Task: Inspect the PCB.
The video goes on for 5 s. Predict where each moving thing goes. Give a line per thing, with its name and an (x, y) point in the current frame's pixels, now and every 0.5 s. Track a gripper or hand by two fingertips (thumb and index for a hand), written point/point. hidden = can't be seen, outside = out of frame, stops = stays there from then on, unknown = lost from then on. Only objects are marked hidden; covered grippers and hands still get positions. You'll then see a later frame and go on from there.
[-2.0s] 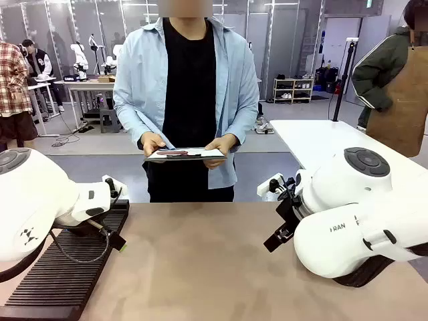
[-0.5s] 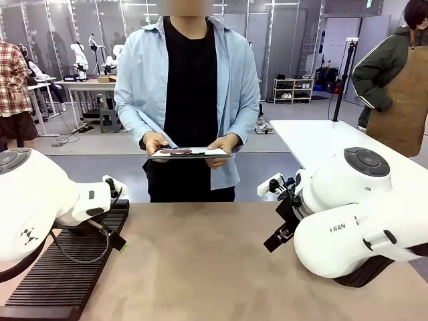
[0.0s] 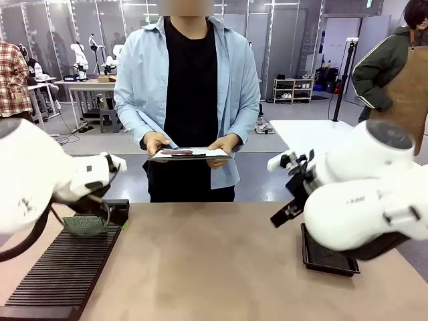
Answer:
robot's left gripper: (126, 224)/(104, 212) (86, 183)/(74, 189) outside outside outside outside (44, 216)/(34, 195) (48, 218)/(40, 196) (51, 224)/(57, 197) (52, 222)/(68, 197) (63, 225)/(76, 202)
robot's right gripper: (298, 208)/(274, 221) (339, 185)/(323, 183) (410, 202)/(410, 185) (417, 217)/(420, 198) (420, 221)/(423, 201) stops

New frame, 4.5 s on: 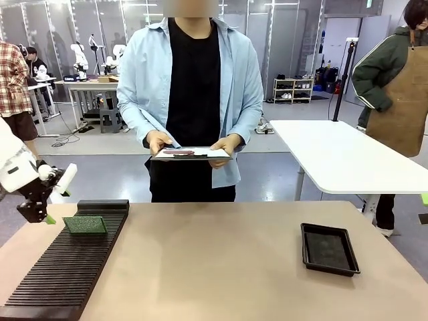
green circuit board: (85, 225) (85, 225) (85, 225) (85, 224) (86, 224) (85, 217) (86, 208) (99, 202) (112, 194) (125, 187) (128, 186)
clipboard with white paper: (192, 154) (193, 154) (193, 154) (194, 154) (194, 154) (194, 154) (193, 152) (194, 151) (196, 150) (198, 149) (203, 149)
dark red pen: (179, 152) (180, 153) (181, 154) (181, 153) (181, 153) (180, 152) (180, 151) (180, 149) (182, 148) (185, 147) (190, 146)
hand on the left: (172, 142)/(167, 155) (173, 143)/(168, 155) (173, 144)/(168, 156) (173, 144)/(168, 156) (174, 143)/(168, 155) (174, 143)/(168, 155) (173, 142)/(168, 154) (173, 140)/(169, 154) (175, 139)/(172, 153) (177, 139)/(174, 153) (183, 138)/(179, 153)
hand on the right: (211, 148)/(209, 159) (212, 148)/(210, 160) (213, 148)/(211, 160) (213, 148)/(211, 160) (213, 148)/(211, 160) (213, 148)/(211, 160) (212, 147)/(210, 159) (212, 146)/(210, 158) (215, 145)/(213, 157) (217, 145)/(215, 156) (222, 144)/(220, 155)
robot's left gripper: (52, 222)/(68, 197) (63, 225)/(76, 202) (73, 226)/(73, 224) (73, 231)/(74, 228) (75, 227)/(75, 226) (74, 216)/(74, 215) (74, 220)/(74, 219) (100, 209)/(100, 209) (125, 193)/(125, 193) stops

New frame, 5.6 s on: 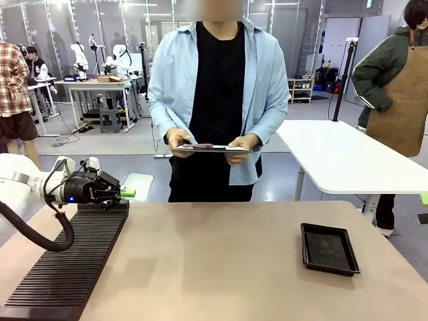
green circuit board: (136, 187) (136, 187) (136, 187) (136, 187) (136, 187) (138, 185) (145, 176) (154, 161) (160, 136) (188, 126) (212, 119)
clipboard with white paper: (211, 148) (209, 153) (216, 151) (222, 149) (223, 148) (223, 150) (222, 156) (221, 162) stops
dark red pen: (197, 146) (197, 150) (204, 148) (211, 146) (214, 146) (215, 148) (213, 155) (211, 162) (212, 162) (209, 160) (208, 159)
hand on the left: (190, 138)/(187, 152) (189, 138)/(183, 152) (166, 152)/(163, 164) (142, 166)/(142, 176) (136, 176)/(129, 182) (137, 174)/(131, 180) (145, 166)/(137, 173) (155, 151)/(146, 162) (167, 130)/(160, 140) (184, 119)/(182, 128) (199, 111)/(202, 118)
hand on the right: (229, 145)/(226, 155) (229, 150)/(228, 161) (233, 148)/(230, 158) (237, 146)/(232, 156) (233, 143)/(227, 154) (232, 145)/(226, 156) (234, 150)/(232, 160) (237, 156)/(239, 163) (241, 156)/(243, 164) stops
robot's left gripper: (136, 194)/(136, 195) (135, 194)/(135, 194) (135, 194)/(135, 194) (135, 194)/(135, 194) (135, 194)/(135, 194) (135, 190)/(135, 198) (134, 188)/(135, 200) (131, 184)/(132, 204) stops

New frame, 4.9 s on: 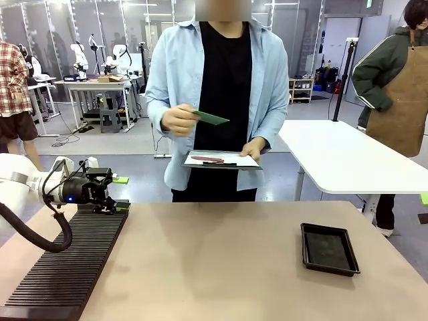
green circuit board: (210, 118) (220, 122) (227, 126) (223, 127) (220, 129) (220, 135) (224, 139) (228, 144) (245, 150) (252, 157) (259, 153)
clipboard with white paper: (222, 160) (227, 160) (231, 161) (228, 161) (226, 162) (226, 164) (228, 169) (230, 174) (228, 172) (231, 170) (238, 167)
dark red pen: (207, 159) (213, 159) (217, 159) (214, 160) (211, 161) (211, 164) (215, 170) (219, 177) (214, 174) (216, 171) (223, 167)
hand on the left: (197, 111)/(200, 118) (205, 112)/(211, 120) (210, 114)/(219, 122) (209, 119)/(215, 126) (207, 124)/(212, 130) (211, 131)/(213, 140) (219, 136)/(218, 144) (227, 141)/(222, 148) (235, 147)/(230, 154) (242, 152)/(236, 160) (248, 149)/(243, 156)
hand on the right: (241, 154)/(243, 162) (247, 155)/(249, 163) (251, 156)/(253, 164) (246, 156)/(249, 164) (242, 155)/(245, 163) (241, 156)/(244, 164) (243, 160)/(247, 167) (245, 163)/(249, 169) (244, 163)/(249, 169) (248, 163)/(254, 167) (255, 160)/(261, 166)
robot's left gripper: (129, 183)/(131, 205) (102, 175)/(105, 199) (30, 183)/(28, 206) outside stops
robot's right gripper: (419, 219)/(422, 200) (419, 220)/(422, 200) (419, 220)/(422, 200) (419, 220)/(422, 200) (419, 220)/(422, 200) (419, 220)/(422, 200) (419, 220)/(422, 200) (419, 220)/(422, 200) (419, 220)/(422, 200) (419, 220)/(422, 200) (374, 209)/(378, 178)

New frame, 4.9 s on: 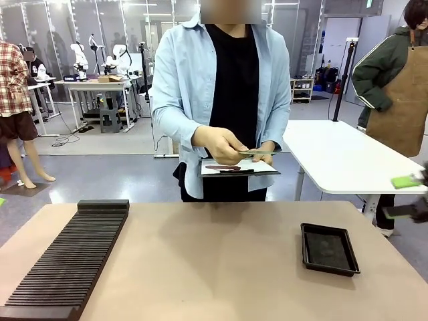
hand on the right: (255, 160)/(260, 166) (257, 159)/(263, 165) (258, 159)/(263, 165) (258, 158)/(263, 164) (257, 158)/(263, 164) (256, 158)/(262, 164) (254, 159)/(260, 166) (254, 159)/(260, 166) (252, 160)/(257, 166) (249, 160)/(254, 167) (245, 160)/(250, 167)
robot's right gripper: (391, 214)/(397, 187) (319, 188)/(319, 148) (286, 183)/(286, 143) (266, 180)/(268, 140) (255, 172)/(256, 146) (252, 160)/(252, 156) stops

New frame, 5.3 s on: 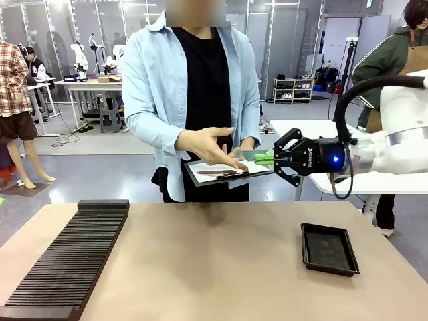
green circuit board: (260, 158) (292, 152) (324, 168) (333, 201) (322, 227) (322, 226) (326, 237) (324, 244) (324, 249) (325, 251) (325, 253)
clipboard with white paper: (227, 171) (223, 170) (217, 167) (211, 163) (213, 158) (217, 156) (217, 159) (215, 160) (215, 161) stops
dark red pen: (217, 172) (213, 172) (203, 169) (198, 153) (206, 125) (201, 119) (206, 126) (210, 132) (211, 137) (207, 139) (201, 139)
hand on the left: (234, 130)/(242, 168) (218, 135)/(227, 164) (205, 150)/(203, 161) (203, 149)/(199, 155) (206, 120)/(208, 129) (198, 108)/(209, 122) (203, 120)/(211, 126) (212, 128)/(215, 136) (217, 136)/(216, 142) (212, 139)/(211, 144) (207, 140)/(205, 145)
hand on the right: (242, 160)/(246, 167) (238, 159)/(242, 166) (234, 157)/(237, 166) (233, 153)/(235, 165) (239, 150)/(240, 162) (242, 150)/(244, 163) (242, 153)/(243, 165) (239, 154)/(241, 166) stops
robot's right gripper: (255, 160)/(255, 159) (291, 160)/(291, 159) (332, 183)/(331, 182) (329, 226)/(328, 225) (320, 240)/(319, 239) (321, 239)/(320, 239) (323, 249)/(322, 249) (323, 256)/(316, 252) (328, 260)/(313, 252) (348, 256)/(316, 243) (352, 253)/(318, 240)

